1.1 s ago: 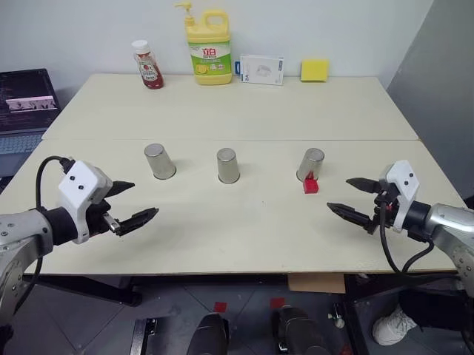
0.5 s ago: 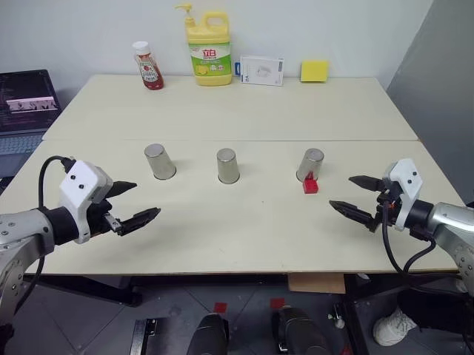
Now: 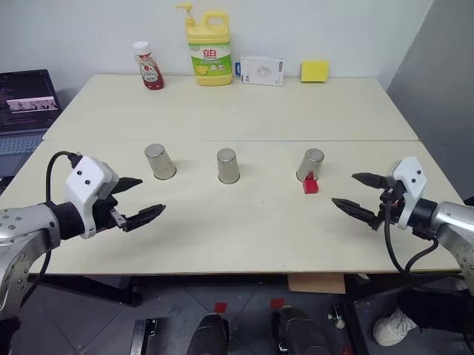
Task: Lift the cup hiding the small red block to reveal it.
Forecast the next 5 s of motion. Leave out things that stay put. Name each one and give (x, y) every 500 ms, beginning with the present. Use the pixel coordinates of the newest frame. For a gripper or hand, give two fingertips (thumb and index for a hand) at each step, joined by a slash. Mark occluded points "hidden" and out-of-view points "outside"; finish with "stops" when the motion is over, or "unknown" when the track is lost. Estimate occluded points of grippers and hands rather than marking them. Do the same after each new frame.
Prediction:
steel cup: (310, 165) (310, 165) (315, 172) (248, 152) (236, 166) (236, 166) (236, 166) (236, 167) (227, 160) (206, 149) (198, 165)
steel cup: (228, 166) (228, 166) (228, 166) (272, 171) (315, 165) stops
small red block: (310, 186) (310, 186) (310, 186) hidden hidden hidden hidden hidden hidden (238, 173) (238, 173)
left gripper: (143, 180)/(166, 206) (144, 180)/(166, 205) (144, 180)/(167, 206) (145, 181)/(167, 206) (150, 177)/(173, 200) (188, 160)/(208, 180) (217, 155)/(236, 171) (234, 153)/(251, 167) (228, 146)/(243, 157) (208, 133)/(222, 143) (197, 144)/(214, 153)
right gripper: (352, 175)/(332, 199) (353, 177)/(333, 200) (352, 174)/(332, 197) (350, 175)/(330, 199) (334, 175)/(316, 200) (317, 182)/(302, 211) (314, 185)/(299, 214) (311, 183)/(297, 212) (310, 182)/(295, 211) (308, 181)/(293, 211) (305, 181)/(291, 210)
hand on the left: outside (394, 139)/(379, 128) (324, 182)/(298, 177) (258, 153)/(238, 150) (311, 132)/(294, 128) outside outside outside outside outside outside
hand on the right: outside outside (410, 95)/(405, 112) (259, 158)/(256, 169) (396, 81)/(387, 92) outside outside outside outside outside outside

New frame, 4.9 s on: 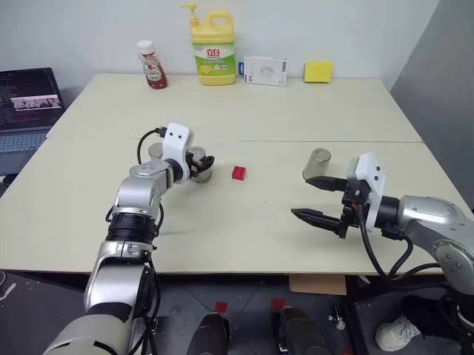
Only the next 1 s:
left gripper: (200, 149)/(215, 158) (186, 125)/(213, 134) (159, 158)/(181, 181)
right gripper: (305, 180)/(291, 210) (307, 182)/(292, 211) (315, 176)/(300, 206)

